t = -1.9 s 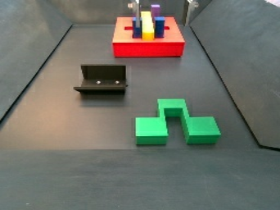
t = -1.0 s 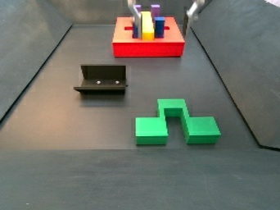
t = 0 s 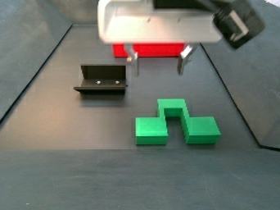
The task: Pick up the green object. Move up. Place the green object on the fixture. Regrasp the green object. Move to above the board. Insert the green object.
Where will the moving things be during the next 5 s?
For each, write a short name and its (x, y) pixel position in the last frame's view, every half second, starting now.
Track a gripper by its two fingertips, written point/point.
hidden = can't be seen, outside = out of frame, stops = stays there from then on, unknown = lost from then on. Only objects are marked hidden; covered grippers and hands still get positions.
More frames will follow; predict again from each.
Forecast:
gripper: (136, 73)/(176, 73) (138, 95)/(175, 95) (145, 102)/(182, 101) (152, 101)/(188, 99) (153, 107)/(188, 106) (153, 111)/(188, 110) (153, 110)/(188, 109) (159, 109)/(181, 108) (163, 108)/(179, 108) stops

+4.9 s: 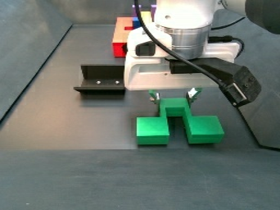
green arch-shaped block: (178, 123) (183, 110) (184, 108) (184, 106) (181, 102) (178, 98) (176, 93) (151, 74) (128, 56) (109, 48) (96, 46)
gripper: (163, 108)/(179, 107) (166, 95)/(182, 95) (167, 92)/(184, 92) (167, 91)/(183, 91) (166, 91)/(183, 90) (166, 90)/(182, 89) (159, 79)/(176, 79) (139, 57)/(157, 57) (123, 39)/(141, 41) (108, 25)/(126, 29) (93, 23)/(110, 26)

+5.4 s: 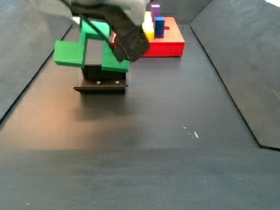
green arch-shaped block: (92, 49) (94, 59) (91, 65) (93, 70) stops
gripper: (88, 30)/(103, 32) (90, 43)/(104, 45) (86, 49)/(100, 50) (88, 53)/(102, 54) (79, 49)/(110, 51) (73, 30)/(107, 33) (73, 18)/(106, 18) (70, 15)/(102, 14) (66, 18)/(101, 18) (66, 23)/(102, 22) (73, 40)/(106, 39)

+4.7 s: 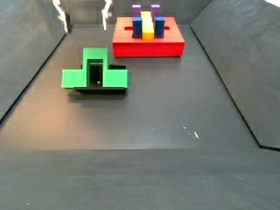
green arch-shaped block: (95, 71) (95, 71) (95, 71) (95, 71) (93, 70) (93, 70) (94, 70) (92, 53) hidden hidden hidden
gripper: (69, 32)/(103, 31) (74, 42)/(107, 41) (77, 51)/(109, 50) (76, 53)/(108, 54) (86, 57)/(100, 57) (86, 57)/(100, 57) (88, 57)/(102, 57) (90, 53)/(104, 53) outside outside outside

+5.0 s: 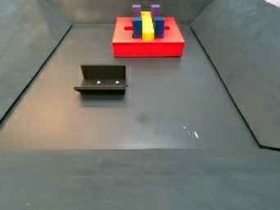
green arch-shaped block: hidden hidden hidden hidden hidden hidden (141, 1) (147, 3) (149, 8) stops

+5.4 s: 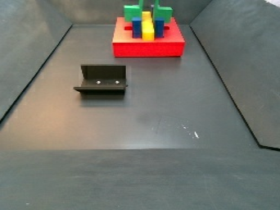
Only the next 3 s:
green arch-shaped block: (149, 9) (147, 13) (147, 16) (146, 17) (146, 18) (148, 19) (147, 23)
gripper: outside outside (140, 1)/(151, 1) (140, 3)/(151, 3) (140, 3)/(151, 3) (142, 4)/(153, 4) (140, 11)/(151, 11)

